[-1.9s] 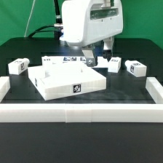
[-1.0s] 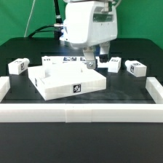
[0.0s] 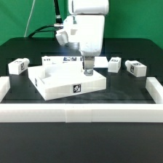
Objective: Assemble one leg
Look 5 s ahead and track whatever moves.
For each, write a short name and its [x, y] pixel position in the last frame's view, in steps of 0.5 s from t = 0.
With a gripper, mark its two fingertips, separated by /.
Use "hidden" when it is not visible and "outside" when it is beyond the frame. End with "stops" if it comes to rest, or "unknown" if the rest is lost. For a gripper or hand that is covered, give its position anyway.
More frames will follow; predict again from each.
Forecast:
white square tabletop: [66, 80] [66, 80] [66, 80] [66, 80] [66, 80] [66, 80] [66, 80] [68, 80] [77, 82] [86, 84] [92, 86]
gripper: [88, 74]/[86, 70] [82, 68]/[77, 64] [82, 68]/[75, 64] [67, 65]/[60, 61] [65, 66]/[58, 61] [68, 68]/[61, 62] [66, 74]/[60, 67] [64, 71]/[63, 70] [63, 71]/[63, 70] [81, 73]/[80, 72] [95, 76]/[95, 76]

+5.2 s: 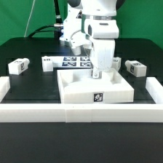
white square tabletop: [93, 86] [102, 89] [114, 92] [120, 93] stops
gripper: [95, 76]/[94, 76] [104, 79]/[104, 78] [114, 82]/[113, 81] [122, 83]/[122, 82] [124, 82]/[124, 82] [125, 85]/[122, 79] [125, 87]/[122, 78] [127, 67]/[124, 60] [125, 64]/[126, 58] [121, 64]/[136, 60] [125, 62]/[144, 60]

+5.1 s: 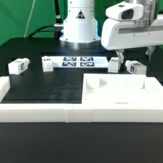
white table leg: [136, 68] [136, 68] [136, 68] [135, 68] [134, 68] [134, 68] [134, 61] [136, 53] [140, 58] [143, 63] [144, 56]
gripper: [125, 63]/[144, 60] [129, 62]/[147, 60] [125, 62]/[143, 60] [124, 65]/[142, 65] [124, 69]/[141, 68] [129, 69]/[137, 68] [129, 68]/[137, 67] [130, 46]/[138, 46] [133, 62]/[142, 61] [139, 65]/[148, 64] [136, 58]/[145, 57]

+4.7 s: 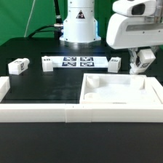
white table leg: [143, 62] [144, 53] [146, 53] [146, 51] [150, 56] [151, 60] [151, 66] [151, 74] [151, 80] [150, 82] [149, 82]
gripper: [138, 63]/[147, 61] [138, 53]/[148, 52] [140, 52]/[150, 51] [139, 49]/[149, 48] [143, 51]/[154, 50] [145, 58]/[156, 57] [145, 64]/[156, 63] [145, 72]/[156, 71] [144, 80]/[155, 78] [143, 82]/[155, 80] [137, 83]/[161, 80]

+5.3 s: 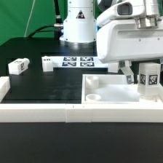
white table leg: [149, 82] [149, 82] [149, 82] [150, 82] [152, 81] [153, 82] [152, 82] [151, 81] stops
gripper: [136, 83]/[162, 80] [137, 69]/[162, 67] [138, 72]/outside [139, 74]/[160, 70] [144, 73]/[156, 71] [145, 73]/[159, 73] [149, 71]/outside [151, 70]/outside [140, 70]/outside [141, 74]/outside [139, 78]/[162, 72]

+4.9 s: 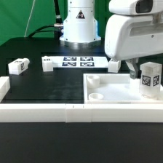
white table leg: [151, 81] [150, 81] [150, 82] [151, 83] [151, 84] [152, 84] stops
gripper: [139, 77]/outside [145, 76]/[156, 74] [144, 77]/[157, 75] [145, 76]/[159, 77] [146, 76]/[158, 79] [148, 75]/[156, 79] [150, 74]/[156, 80] [142, 72]/outside [140, 73]/outside [139, 74]/outside [146, 74]/[162, 74]

